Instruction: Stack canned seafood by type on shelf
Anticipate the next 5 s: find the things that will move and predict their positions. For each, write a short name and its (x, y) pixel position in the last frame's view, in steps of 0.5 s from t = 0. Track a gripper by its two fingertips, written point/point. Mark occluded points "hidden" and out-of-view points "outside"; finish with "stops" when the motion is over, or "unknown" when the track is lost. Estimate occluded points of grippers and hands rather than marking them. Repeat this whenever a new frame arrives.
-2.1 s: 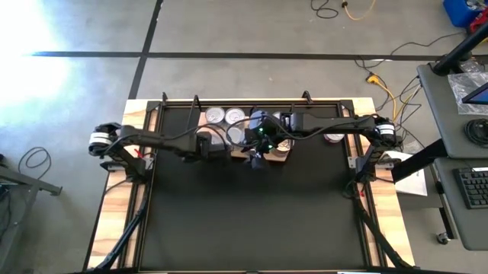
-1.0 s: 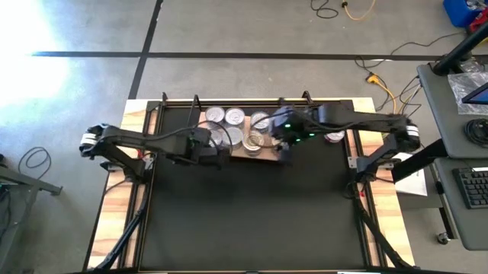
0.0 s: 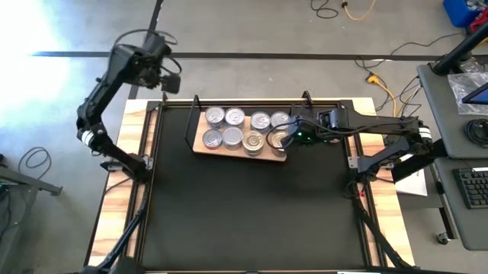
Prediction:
pink-labelled seafood can: (333, 134) (333, 134) (333, 134) (333, 134) hidden hidden hidden hidden hidden (281, 196) (281, 196)
left gripper: (165, 92)/(175, 94) (175, 124)/(183, 124) (197, 148)/(201, 146) (186, 132)/(191, 128) (180, 130)/(185, 126) (180, 128)/(185, 124) (184, 132)/(189, 132) (190, 141)/(193, 147) (195, 148)/(198, 160) (197, 155)/(201, 167) (204, 166)/(208, 182)
right gripper: (293, 126)/(290, 145) (298, 128)/(294, 145) (306, 128)/(303, 146) (323, 121)/(318, 135) (326, 123)/(324, 142) (329, 124)/(328, 144) (324, 135)/(324, 156) (316, 153)/(315, 175) (301, 174)/(300, 195) (282, 184)/(281, 207) (286, 185)/(286, 209)

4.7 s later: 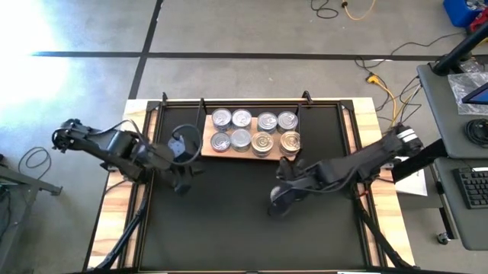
left gripper: (197, 158)/(202, 172) (209, 170)/(211, 188) (214, 181)/(213, 199) (217, 182)/(214, 201) (214, 181)/(211, 200) (211, 183)/(209, 202) (207, 188)/(207, 208) (205, 190)/(207, 211) (205, 190)/(207, 211) (207, 191)/(208, 212) (212, 196)/(218, 215)
right gripper: (279, 184)/(278, 209) (291, 185)/(291, 210) (284, 185)/(285, 210) (281, 185)/(282, 209) (285, 184)/(286, 209) (284, 185)/(285, 209) (276, 185)/(278, 208) (276, 184)/(278, 208) (279, 184)/(281, 209) stops

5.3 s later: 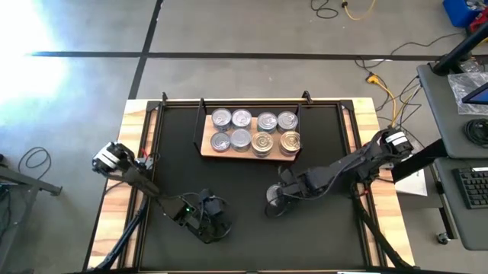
pink-labelled seafood can: (277, 196) (270, 198) (269, 198) (255, 202) (246, 204) (243, 205) stops
left gripper: (217, 201)/(229, 218) (218, 202)/(230, 220) (217, 200)/(230, 219) (217, 200)/(230, 219) (225, 197)/(233, 217) (226, 201)/(236, 220) (221, 207)/(232, 228) (206, 219)/(218, 239) (199, 221)/(211, 239) (210, 207)/(220, 225) (217, 203)/(227, 221)
right gripper: (275, 183)/(280, 209) (274, 185)/(277, 212) (271, 186)/(274, 212) (267, 190)/(269, 215) (252, 191)/(256, 216) (257, 189)/(261, 214) (262, 193)/(266, 216) (268, 203)/(273, 225) (266, 204)/(270, 226) (254, 194)/(255, 218) (249, 191)/(249, 216)

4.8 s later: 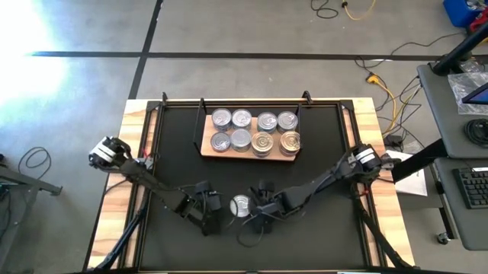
left gripper: (219, 199)/(227, 218) (215, 208)/(226, 225) (212, 216)/(224, 232) (213, 211)/(226, 227) (223, 198)/(237, 217) (222, 208)/(237, 225) (215, 211)/(230, 228) (218, 208)/(235, 224) (225, 203)/(243, 219) (229, 200)/(249, 215) (230, 200)/(250, 214)

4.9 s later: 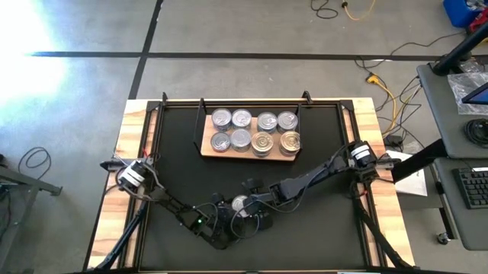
pink-labelled seafood can: (242, 205) (242, 204) (230, 193) (219, 170) (218, 155) (215, 148) (213, 141) (210, 139) (209, 137) stops
left gripper: (230, 200)/(250, 214) (230, 199)/(250, 213) (218, 190)/(239, 201) (208, 169)/(228, 178) (207, 154)/(228, 161) (205, 146)/(225, 155) (203, 139)/(222, 149) (201, 137)/(220, 147) (200, 134)/(218, 145) (201, 133)/(220, 144) (203, 131)/(221, 142)
right gripper: (243, 191)/(249, 218) (243, 190)/(249, 218) (245, 190)/(249, 215) (251, 177)/(252, 201) (247, 138)/(248, 158) (240, 119)/(239, 137) (231, 114)/(229, 132) (229, 113)/(226, 132) (227, 114)/(225, 132) (224, 116)/(223, 134) (221, 118)/(221, 136)

